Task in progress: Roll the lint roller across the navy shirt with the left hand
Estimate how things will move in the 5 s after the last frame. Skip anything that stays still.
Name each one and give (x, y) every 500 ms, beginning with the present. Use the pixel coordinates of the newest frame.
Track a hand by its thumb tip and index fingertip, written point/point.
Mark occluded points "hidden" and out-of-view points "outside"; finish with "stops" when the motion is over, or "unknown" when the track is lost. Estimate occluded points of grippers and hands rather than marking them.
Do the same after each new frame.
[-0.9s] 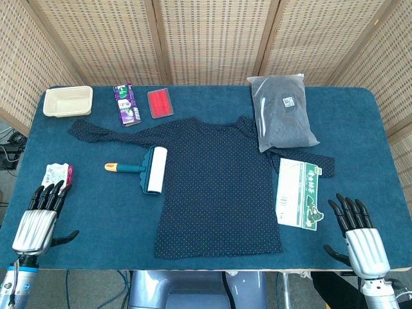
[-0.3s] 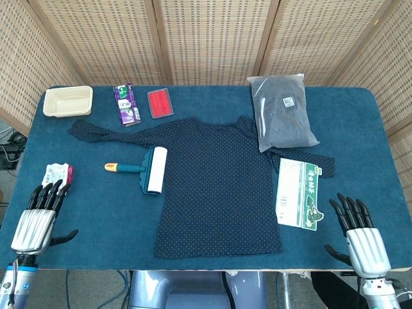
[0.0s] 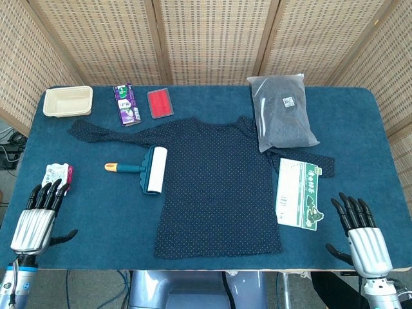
teal lint roller with white roll: (144, 169) (144, 169) (144, 169) (144, 169) (144, 169) (144, 169) (144, 169) (145, 169) (150, 165) (156, 162) (154, 165)
left robot hand: (77, 230)/(69, 183) (79, 228)/(70, 181) (83, 192)/(79, 145) (97, 176)/(97, 143) (111, 173)/(113, 150) (120, 175)/(123, 154) (125, 176)/(128, 158) (126, 176)/(129, 160) (129, 171)/(133, 156) (132, 168)/(138, 154) (131, 172)/(138, 158)
right robot hand: (326, 244)/(332, 199) (328, 243)/(335, 198) (332, 241)/(339, 195) (335, 236)/(344, 191) (341, 234)/(351, 189) (342, 233)/(352, 188) (342, 233)/(353, 188) (342, 233)/(352, 188) (344, 233)/(355, 187) stops

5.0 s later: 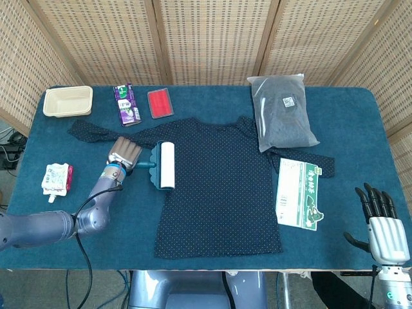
teal lint roller with white roll: (154, 165) (162, 172) (180, 174) (191, 178) (159, 174) (153, 172) (174, 172) (189, 174) (162, 169) (145, 162) (139, 169)
left robot hand: (131, 172)/(138, 158) (143, 174)/(151, 161) (164, 176)/(172, 165) (176, 180)/(183, 168) (143, 178)/(150, 166) (135, 177)/(143, 165) (158, 178)/(165, 166) (173, 179)/(180, 167) (144, 175)/(151, 162) (122, 173)/(129, 155) (118, 178)/(125, 147)
right robot hand: (344, 233)/(355, 187) (343, 233)/(355, 187) (342, 234)/(353, 188) (341, 234)/(353, 189) (337, 236)/(346, 191) (336, 236)/(346, 191) (338, 235)/(348, 190) (339, 235)/(349, 189) (334, 238)/(342, 192) (331, 239)/(339, 193) (330, 240)/(338, 194)

